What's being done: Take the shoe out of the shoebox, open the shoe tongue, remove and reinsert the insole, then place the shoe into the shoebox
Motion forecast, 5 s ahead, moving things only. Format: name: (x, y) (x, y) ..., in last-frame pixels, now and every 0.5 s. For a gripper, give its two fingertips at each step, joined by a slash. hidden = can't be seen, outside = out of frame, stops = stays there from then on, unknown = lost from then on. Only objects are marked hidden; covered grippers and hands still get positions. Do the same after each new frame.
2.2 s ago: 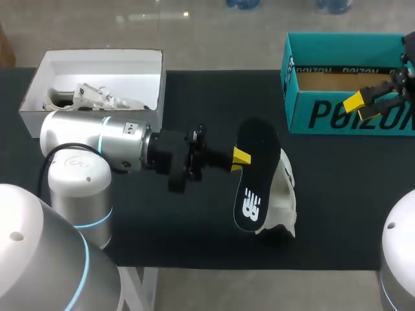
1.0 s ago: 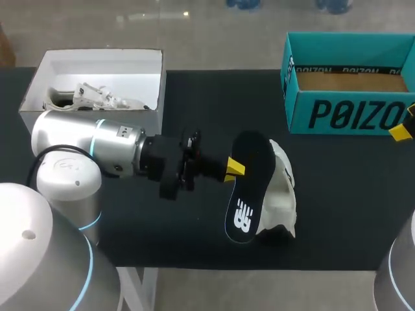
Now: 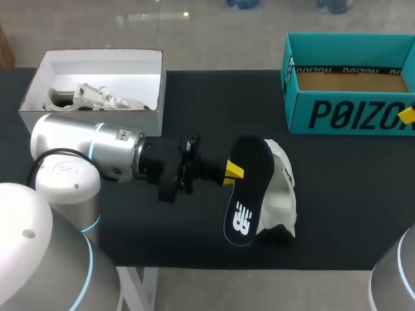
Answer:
black insole: (248, 190) (248, 190) (248, 190) (249, 195) (251, 207) (253, 219) (258, 219) (266, 210) (274, 201) (278, 195) (277, 192)
left gripper: (243, 174)/(241, 179) (243, 174)/(241, 180) (244, 174)/(241, 180) (245, 179)/(242, 185) (247, 192)/(244, 197) (250, 204)/(246, 208) (256, 206)/(252, 210) (265, 200)/(261, 204) (273, 194)/(270, 198) (277, 186)/(274, 190) (279, 178)/(271, 190)
right gripper: (401, 120)/(414, 101) (400, 116)/(413, 97) (400, 113)/(412, 93) stops

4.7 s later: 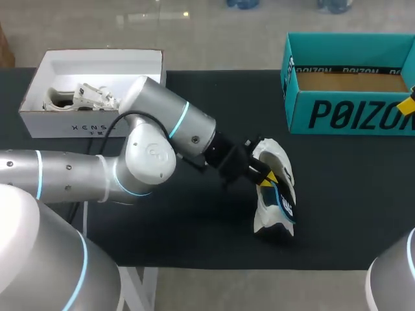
black insole: (278, 192) (277, 192) (277, 192) (275, 186) (274, 182) (276, 183) (276, 182) (275, 180) stops
left gripper: (278, 183)/(275, 187) (280, 175)/(269, 192) (276, 186)/(271, 193) (272, 186)/(270, 189) (275, 180)/(267, 192) (279, 184)/(268, 200) (278, 191)/(273, 197) (274, 191)/(271, 195) (276, 189)/(269, 198) (279, 189)/(271, 199) (276, 186)/(273, 191)

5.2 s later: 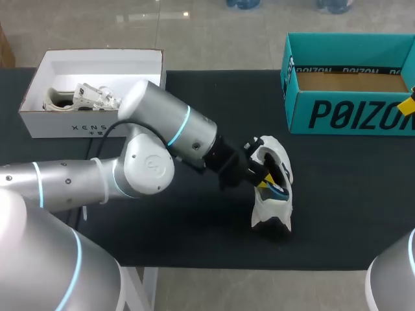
left gripper: (274, 183)/(271, 188) (278, 187)/(268, 196) (284, 176)/(254, 193) (286, 178)/(248, 192) (282, 188)/(255, 196) (268, 193)/(261, 195) (267, 200)/(263, 202) (274, 198)/(270, 199) (278, 199)/(273, 200) (279, 196)/(275, 196) (280, 183)/(276, 183)

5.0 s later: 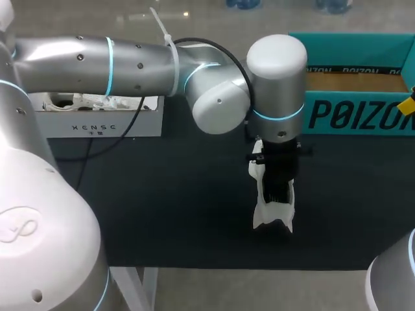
left gripper: (280, 183)/(276, 183) (289, 179)/(270, 181) (297, 174)/(259, 180) (303, 155)/(260, 163) (294, 127)/(256, 137) (274, 132)/(263, 135) (268, 148)/(263, 149) (267, 153)/(262, 155) (269, 156)/(265, 157) (272, 155)/(267, 156) (274, 152)/(269, 154)

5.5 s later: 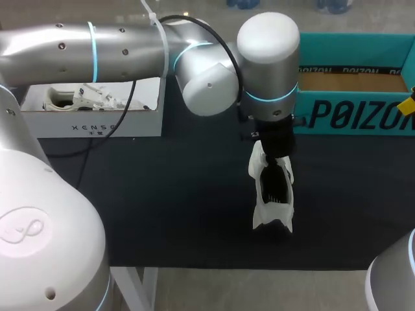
left gripper: (276, 150)/(272, 151) (274, 153)/(269, 154) (284, 153)/(279, 154) (282, 152)/(278, 153) (280, 151)/(276, 152) (272, 150)/(268, 152) (271, 155)/(265, 157) (275, 140)/(245, 161) (270, 139)/(239, 169) (261, 149)/(239, 187) (254, 163)/(250, 204)

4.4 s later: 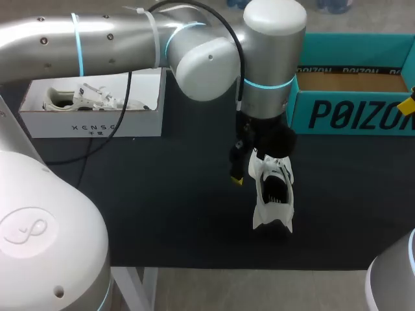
black insole: (274, 181) (274, 181) (274, 181) (274, 181) (274, 181) (274, 181) (274, 181) (274, 179) (276, 173) (269, 156) (265, 141)
white sneaker: (272, 185) (272, 185) (272, 185) (272, 185) (272, 185) (272, 185) (272, 184) (273, 182) (275, 175) (268, 159) (263, 144)
left gripper: (263, 146)/(237, 183) (255, 160)/(248, 201) (253, 172)/(255, 210) (268, 184)/(272, 219) (276, 194)/(280, 231) (275, 200)/(276, 236) (276, 202)/(278, 232) (278, 210)/(279, 223) (278, 210)/(279, 217) (275, 192)/(276, 200) (275, 178)/(276, 186)

